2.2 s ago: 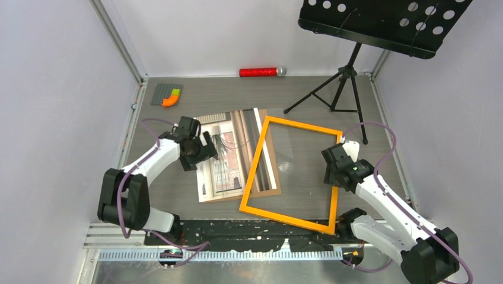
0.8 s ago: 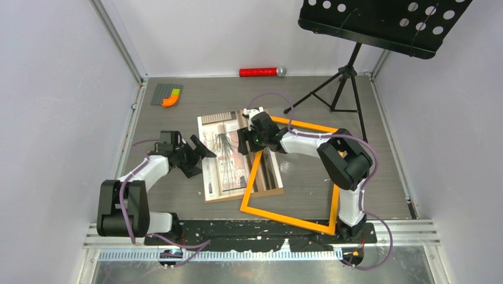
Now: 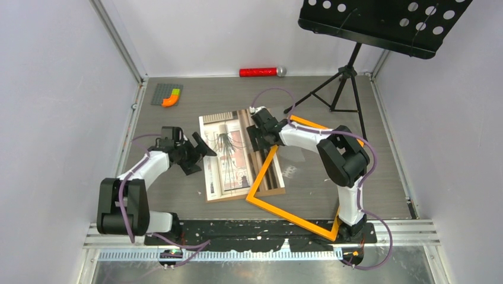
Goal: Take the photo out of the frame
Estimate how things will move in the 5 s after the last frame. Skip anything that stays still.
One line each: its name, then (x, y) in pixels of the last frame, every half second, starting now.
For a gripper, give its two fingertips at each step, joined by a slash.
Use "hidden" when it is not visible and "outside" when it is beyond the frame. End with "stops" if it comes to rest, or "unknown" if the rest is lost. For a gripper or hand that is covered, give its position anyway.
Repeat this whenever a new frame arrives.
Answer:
robot's left gripper: (201, 168)/(215, 154) (205, 161)/(218, 147) (209, 156)/(219, 143) (212, 154)/(221, 141) (208, 154)/(221, 143) (205, 150)/(220, 139) (213, 147)/(226, 136) (213, 148)/(225, 138) (218, 143)/(228, 137) (218, 148)/(218, 148) (191, 127)/(191, 127)

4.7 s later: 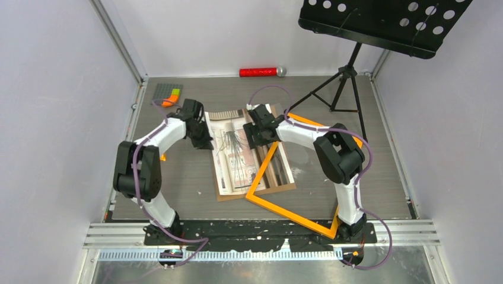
printed photo: (248, 150) (248, 151) (248, 151) (248, 151) (248, 150) (248, 150) (244, 151) (229, 152) (201, 151) (178, 155) (175, 158)
robot's left gripper: (212, 147)/(212, 147) (196, 135)/(201, 133) (211, 145)/(219, 139) (212, 140)/(219, 135) (217, 143)/(220, 141) (220, 142)/(220, 142) (213, 144)/(213, 144) (201, 142)/(201, 142) (161, 144)/(161, 144) (139, 149)/(139, 149) (130, 162)/(149, 145)
robot's right gripper: (251, 147)/(265, 143) (251, 146)/(266, 142) (251, 147)/(265, 142) (251, 147)/(265, 142) (251, 147)/(265, 142) (251, 147)/(267, 142) (253, 148)/(270, 142) (240, 154)/(256, 142) (249, 144)/(266, 134) (250, 144)/(268, 134) (259, 139)/(279, 132)

